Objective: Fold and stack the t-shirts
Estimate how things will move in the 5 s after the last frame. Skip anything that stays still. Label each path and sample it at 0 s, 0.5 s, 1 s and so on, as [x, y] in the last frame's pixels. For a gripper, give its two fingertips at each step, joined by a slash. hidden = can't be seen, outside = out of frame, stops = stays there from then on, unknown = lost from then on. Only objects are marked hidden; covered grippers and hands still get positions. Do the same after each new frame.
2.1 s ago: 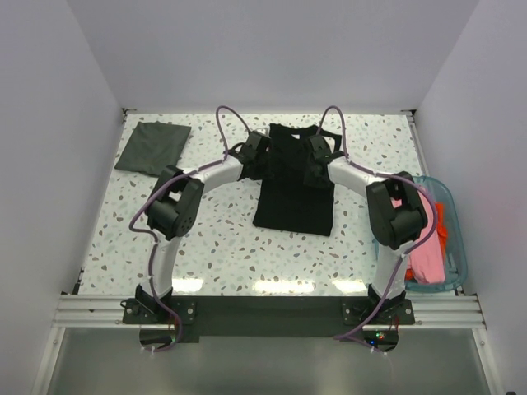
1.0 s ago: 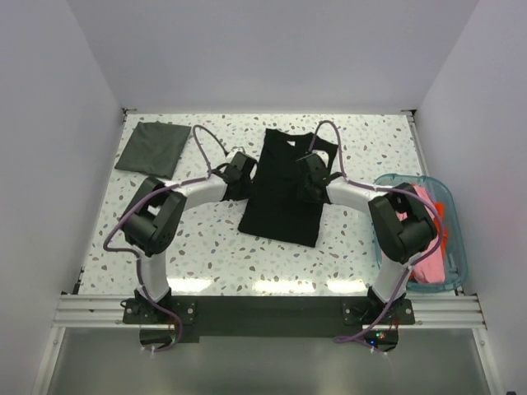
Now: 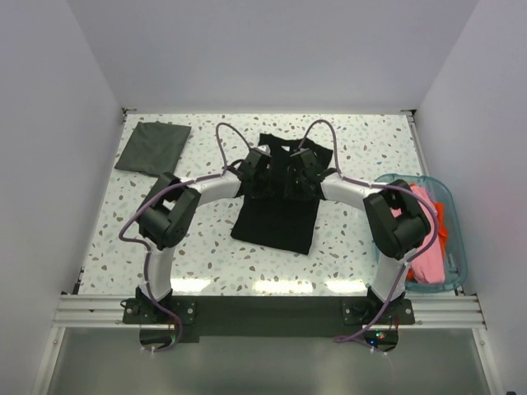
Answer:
robot's left gripper: [272, 194]/[272, 194] [264, 197]/[264, 197] [258, 203]/[258, 203] [257, 204]/[257, 204] [252, 205]/[252, 205] [231, 199]/[244, 195] [215, 232]/[230, 228] [222, 239]/[234, 236] [228, 242]/[237, 240] [231, 247]/[238, 245] [237, 246]/[237, 246]
robot's right gripper: [284, 196]/[290, 197] [284, 194]/[290, 195] [295, 192]/[302, 193] [303, 204]/[309, 205] [304, 205]/[309, 205] [304, 197]/[322, 199] [294, 235]/[313, 237] [307, 244]/[318, 247] [307, 249]/[317, 252] [302, 251]/[311, 254] [301, 249]/[303, 249]

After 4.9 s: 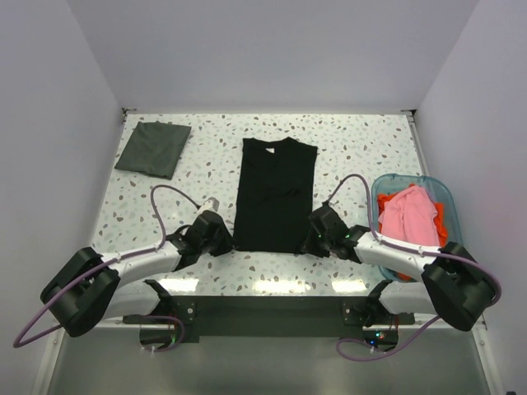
black t-shirt: [276, 196] [270, 208] [274, 211] [274, 194] [275, 181] [276, 178] [278, 175] [278, 174] [278, 174] [278, 174] [279, 178]
robot's left gripper: [236, 246]/[237, 246] [233, 264]/[233, 264] [237, 247]/[237, 247] [240, 181]/[240, 181] [235, 152]/[252, 147] [257, 146]/[257, 146] [251, 160]/[251, 160] [250, 158]/[250, 158] [248, 147]/[254, 146] [263, 176]/[263, 175] [259, 187]/[259, 187]
robot's right gripper: [300, 248]/[303, 250] [304, 259]/[304, 259] [313, 252]/[313, 252] [305, 185]/[305, 185] [303, 164]/[322, 169] [282, 162]/[289, 164] [287, 162]/[291, 164] [294, 157]/[296, 160] [289, 147]/[292, 150] [288, 148]/[290, 150] [298, 150]/[300, 153]

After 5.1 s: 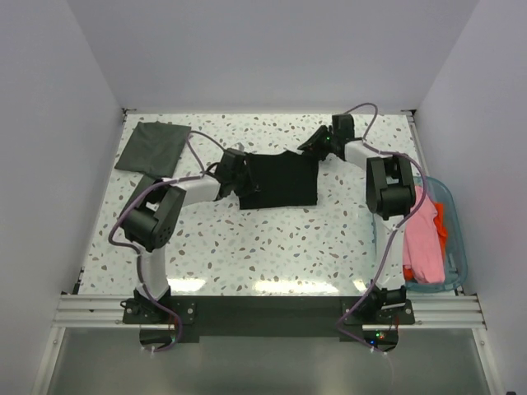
black t-shirt: [279, 180] [278, 184] [278, 184] [278, 183] [263, 177] [220, 161] [194, 152] [179, 148] [169, 146] [163, 146] [157, 147]
robot's left gripper: [259, 189]/[259, 189] [253, 186]/[255, 185] [231, 197]/[247, 191] [245, 184]/[260, 181] [250, 181]/[250, 181] [194, 144]/[194, 144] [173, 127]/[173, 127] [163, 115]/[164, 115] [155, 112]/[155, 112] [151, 110]/[151, 110] [106, 99]/[135, 100]
robot's right gripper: [298, 148]/[302, 153] [284, 176]/[288, 178] [290, 200]/[293, 201] [290, 199]/[292, 201] [287, 190]/[302, 198] [292, 186]/[311, 192] [292, 188]/[311, 194] [291, 185]/[311, 190] [293, 183]/[313, 188] stops

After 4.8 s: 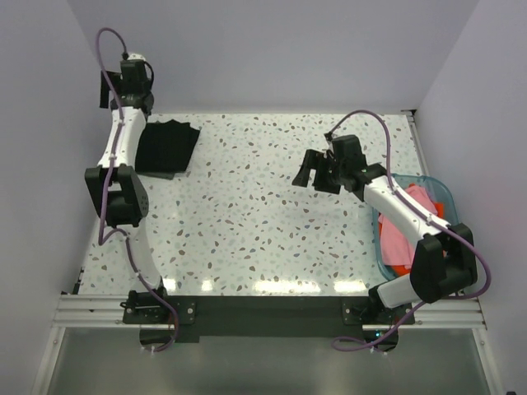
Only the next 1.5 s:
robot's left gripper: [105, 101]/[134, 105] [131, 101]/[161, 96] [233, 169]/[263, 174] [229, 186]/[258, 192]
robot's right gripper: [293, 183]/[314, 188] [297, 181]/[318, 185] [308, 183]/[331, 187] [329, 196]/[355, 199]

